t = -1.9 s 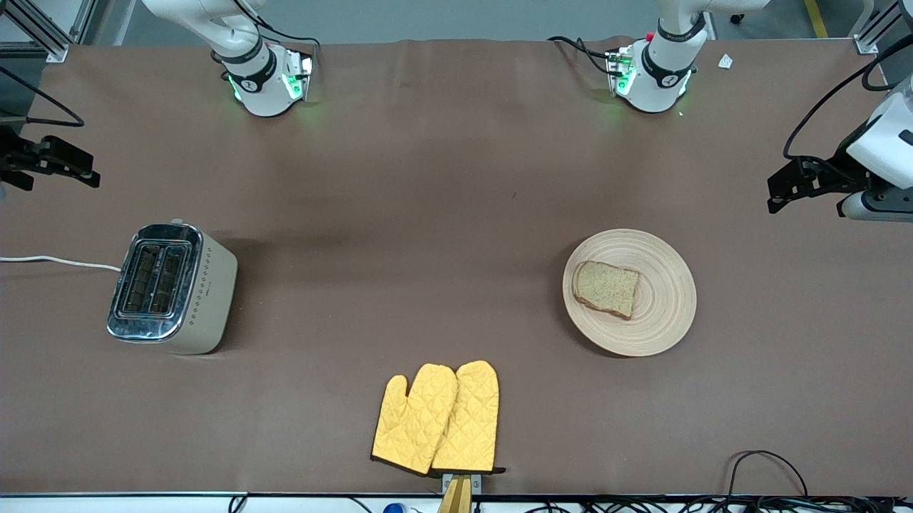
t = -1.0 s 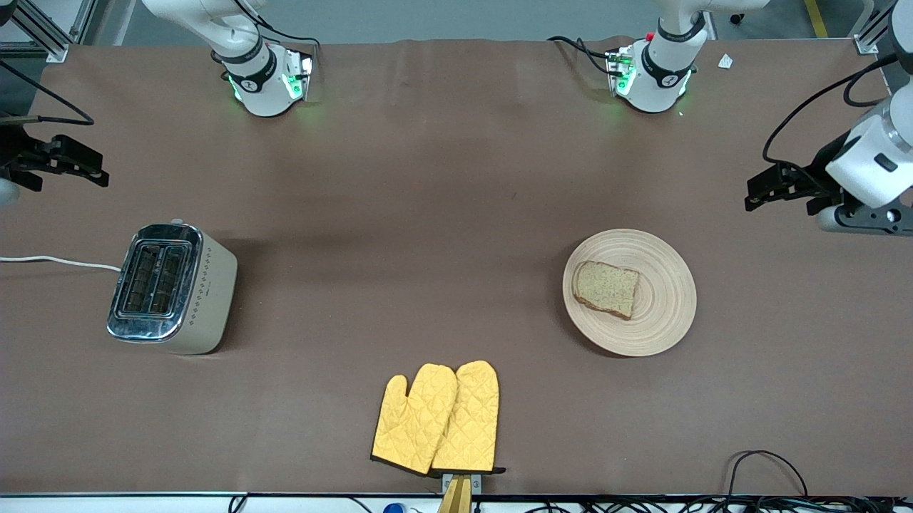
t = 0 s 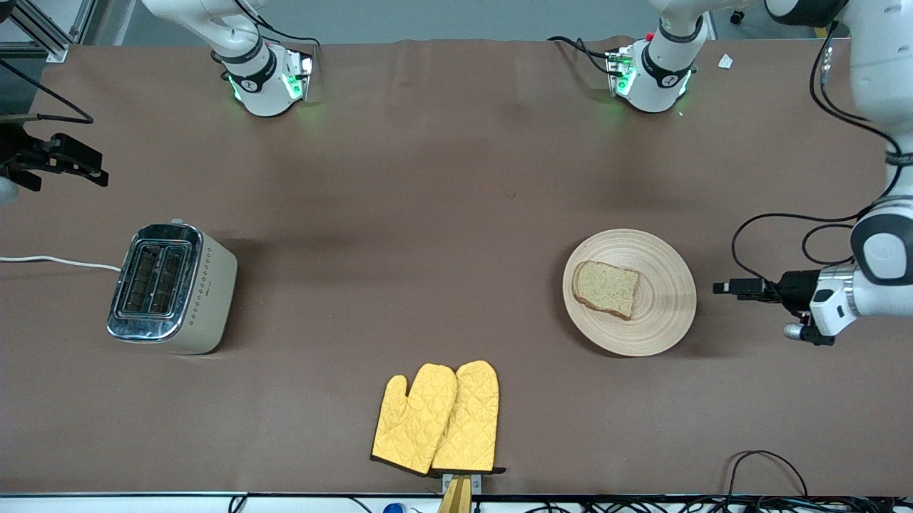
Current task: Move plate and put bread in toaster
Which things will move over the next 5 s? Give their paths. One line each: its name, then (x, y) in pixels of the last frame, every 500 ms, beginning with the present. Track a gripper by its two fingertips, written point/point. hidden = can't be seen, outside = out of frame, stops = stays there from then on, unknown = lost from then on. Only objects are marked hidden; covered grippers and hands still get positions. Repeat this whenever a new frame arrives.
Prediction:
round wooden plate: (629, 292) (629, 292) (629, 292) (623, 289) (588, 282) (496, 293) (410, 299) (377, 288) stops
slice of bread: (606, 289) (606, 289) (606, 289) (599, 285) (565, 278) (474, 291) (390, 299) (357, 288) stops
robot's left gripper: (714, 289)/(736, 295) (683, 299)/(699, 308) (676, 300)/(686, 308) (677, 302)/(679, 304) (648, 298)/(649, 300) (558, 305)/(559, 306) (462, 301)/(464, 302) (427, 286)/(429, 287) (419, 288)/(427, 291) (458, 313)/(481, 320) (587, 318)/(615, 329)
robot's right gripper: (44, 184)/(105, 180) (46, 184)/(107, 180) (46, 184)/(107, 180) (46, 184)/(107, 180) (46, 184)/(107, 180) (46, 184)/(107, 180) (45, 184)/(106, 180) (44, 184)/(106, 180) (44, 184)/(106, 180) (44, 184)/(106, 180) (94, 196)/(149, 188)

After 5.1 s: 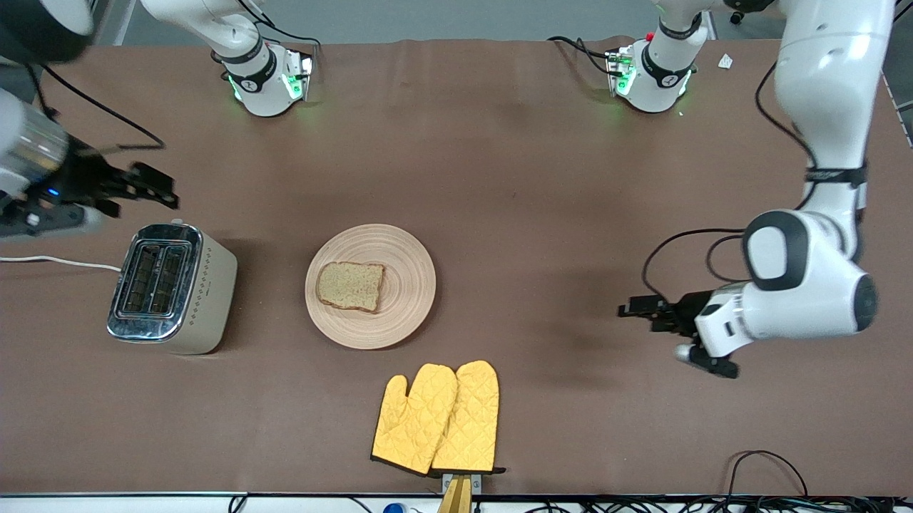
slice of bread: (351, 286) (351, 286) (351, 286) (351, 286) (351, 286) (351, 286) (351, 286) (351, 286) (353, 286) (320, 282) (254, 276)
robot's left gripper: (621, 311)/(651, 325) (712, 295)/(759, 306) (767, 253)/(822, 255) (774, 216)/(837, 224) (773, 217)/(835, 220) (765, 205)/(828, 209) (769, 195)/(833, 199) (770, 199)/(833, 202) (772, 212)/(835, 212) stops
robot's right gripper: (127, 213)/(180, 206) (222, 256)/(267, 255) (276, 268)/(317, 270) (297, 283)/(335, 285) (309, 287)/(335, 289) (311, 287)/(331, 289) (314, 283)/(333, 284) (320, 282)/(330, 283) (325, 282)/(326, 282) (317, 271)/(318, 271) (253, 256)/(255, 256)

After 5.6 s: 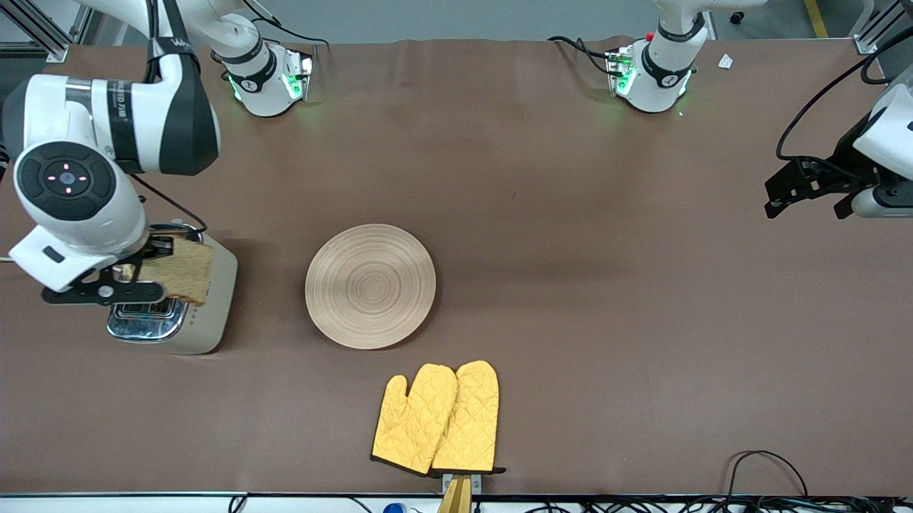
slice of bread: (173, 269) (140, 272) hidden hidden hidden hidden hidden hidden hidden hidden (160, 282)
robot's right gripper: (127, 256)/(129, 256) (90, 258)/(92, 258) (110, 262)/(112, 262) (109, 260)/(111, 260) (111, 258)/(112, 258) (120, 263)/(121, 263) (136, 266)/(138, 266) (149, 276)/(151, 276) (133, 282)/(173, 283) (132, 260)/(191, 265) (51, 206)/(113, 220)

